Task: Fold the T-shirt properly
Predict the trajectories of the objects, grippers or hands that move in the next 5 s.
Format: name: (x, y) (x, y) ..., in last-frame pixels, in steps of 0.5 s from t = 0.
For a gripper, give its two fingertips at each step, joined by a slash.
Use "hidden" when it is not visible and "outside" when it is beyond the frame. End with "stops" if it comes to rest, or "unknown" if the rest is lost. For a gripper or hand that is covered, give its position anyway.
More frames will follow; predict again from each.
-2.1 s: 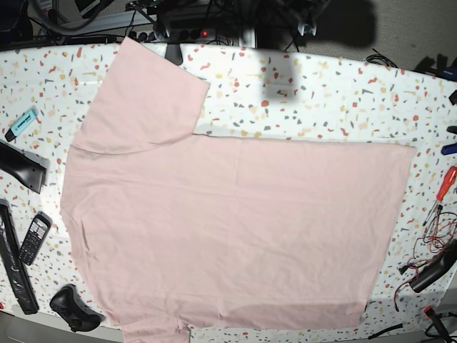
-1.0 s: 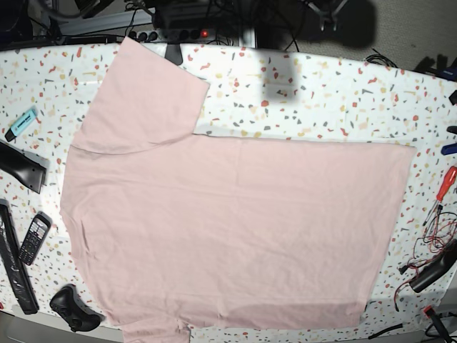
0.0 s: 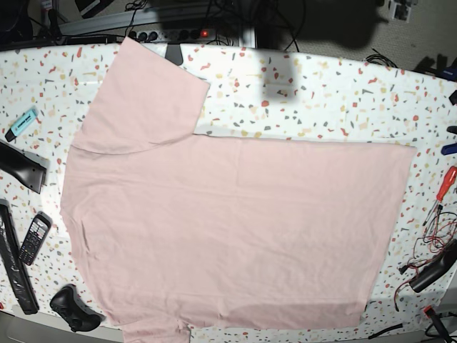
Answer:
robot's left gripper: (388, 18)/(378, 15) (413, 84)/(403, 76) (412, 141)/(404, 128) (397, 156)/(392, 142) (400, 167)/(396, 153) (391, 165)/(386, 152) (393, 152)/(393, 152) (389, 152)/(389, 151) (383, 152)/(383, 152) stops
robot's right gripper: outside (108, 55)/(101, 60) (77, 85)/(70, 91) (74, 90)/(67, 96) (70, 87)/(63, 92) (70, 87)/(63, 92) (71, 87)/(62, 94) (68, 87)/(54, 105) (96, 85)/(88, 103) (113, 100)/(106, 118) (135, 97)/(128, 115)

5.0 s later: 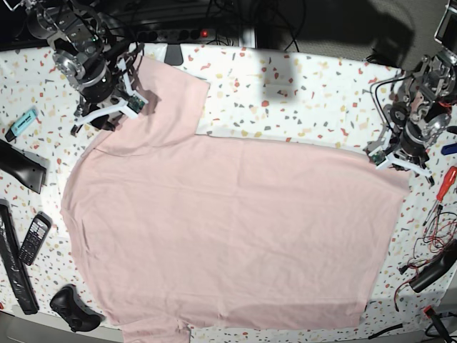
pink T-shirt: (221, 216) (220, 215) (219, 214) (219, 214) (219, 214) (219, 214) (219, 212) (221, 194) (228, 180) (232, 172) (234, 181)
robot's left gripper: (383, 153)/(383, 152) (383, 152)/(383, 151) (384, 151)/(384, 150) (384, 151)/(384, 150) (382, 151)/(382, 150) (382, 151)/(381, 150) (382, 150)/(382, 149) (402, 127)/(401, 126) (422, 87)/(422, 87) (427, 87)/(427, 87) (435, 145)/(435, 144)
robot's right gripper: (135, 97)/(128, 115) (123, 111)/(123, 111) (96, 123)/(96, 123) (111, 105)/(106, 122) (115, 109)/(112, 126) (116, 107)/(115, 118) (91, 116)/(91, 117) (86, 87)/(86, 88) (94, 42)/(94, 43) (95, 55)/(95, 56) (95, 134)/(95, 134)

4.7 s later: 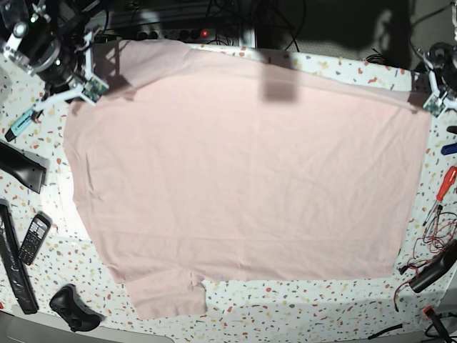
pink T-shirt: (233, 172) (235, 186) (236, 195) (236, 197) (236, 199) (237, 199) (237, 199) (237, 199) (238, 195) (235, 175) (233, 158)
robot's left gripper: (430, 115)/(429, 114) (438, 154)/(437, 153) (438, 160)/(437, 160) (421, 164)/(420, 163) (427, 175)/(427, 175) (438, 182)/(426, 176) (446, 188)/(434, 183) (408, 174)/(403, 173) (397, 164)/(397, 164) (391, 128)/(391, 128) (385, 95)/(385, 95)
robot's right gripper: (96, 98)/(96, 98) (105, 152)/(104, 153) (97, 166)/(97, 167) (96, 165)/(96, 165) (87, 170)/(87, 171) (91, 165)/(83, 173) (109, 166)/(101, 172) (120, 168)/(120, 168) (121, 148)/(121, 148) (107, 110)/(106, 111) (87, 84)/(87, 84)

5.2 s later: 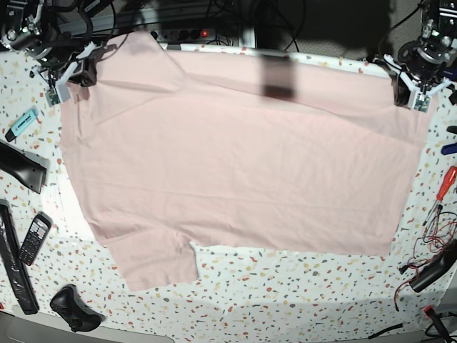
robot's left gripper: (385, 93)/(385, 93) (385, 91)/(385, 91) (385, 85)/(385, 85) (394, 94)/(382, 87) (421, 164)/(408, 159) (410, 219)/(399, 219) (413, 235)/(402, 236) (393, 224)/(383, 225) (385, 224)/(385, 224) (385, 219)/(385, 219) (357, 227)/(356, 227)
robot's right gripper: (87, 84)/(87, 84) (87, 91)/(87, 91) (86, 95)/(86, 95) (89, 119)/(82, 122) (76, 156)/(69, 159) (72, 167)/(65, 169) (72, 162)/(65, 164) (72, 161)/(65, 163) (71, 188)/(64, 191) (56, 237)/(39, 240) (65, 247)/(51, 247)

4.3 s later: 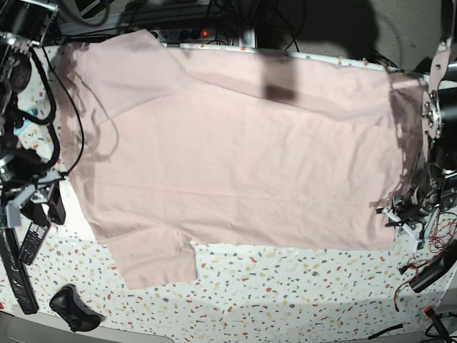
pink T-shirt: (231, 152) (229, 152) (228, 152) (227, 152) (226, 152) (225, 153) (226, 153) (227, 139) (226, 126) (225, 119) (226, 119)
robot's left gripper: (386, 220)/(385, 220) (379, 221)/(378, 221) (357, 226)/(356, 226) (357, 226)/(356, 226) (357, 226)/(356, 226) (357, 229)/(356, 229) (387, 235)/(387, 235) (412, 218)/(411, 218) (421, 203)/(420, 203) (421, 177)/(420, 177) (432, 178)/(419, 177)
robot's right gripper: (63, 224)/(48, 229) (51, 253)/(36, 254) (86, 228)/(72, 230) (83, 208)/(69, 210) (85, 201)/(84, 202) (96, 216)/(96, 216) (73, 216)/(72, 216) (54, 191)/(53, 192) (36, 168)/(35, 168) (44, 136)/(42, 137) (50, 163)/(38, 164)

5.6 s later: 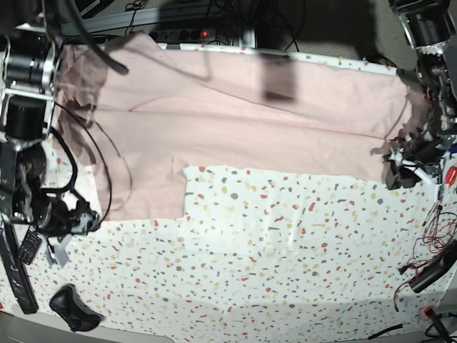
pink T-shirt: (226, 119) (226, 119) (227, 119) (227, 120) (231, 116) (235, 111) stops
robot's left gripper: (403, 195)/(390, 196) (402, 193)/(389, 194) (402, 193)/(389, 194) (402, 193)/(389, 194) (402, 193)/(389, 193) (401, 191)/(388, 192) (401, 191)/(388, 192) (401, 191)/(388, 192) (404, 193)/(391, 194) (432, 155)/(420, 156) (426, 151)/(419, 155)
robot's right gripper: (97, 232)/(85, 233) (100, 215)/(88, 215) (114, 211)/(113, 211) (119, 225)/(119, 225) (148, 192)/(148, 192) (175, 127)/(175, 127) (186, 93)/(185, 93) (194, 91)/(193, 91) (208, 84)/(200, 94) (206, 83)/(198, 92) (205, 81)/(197, 90)

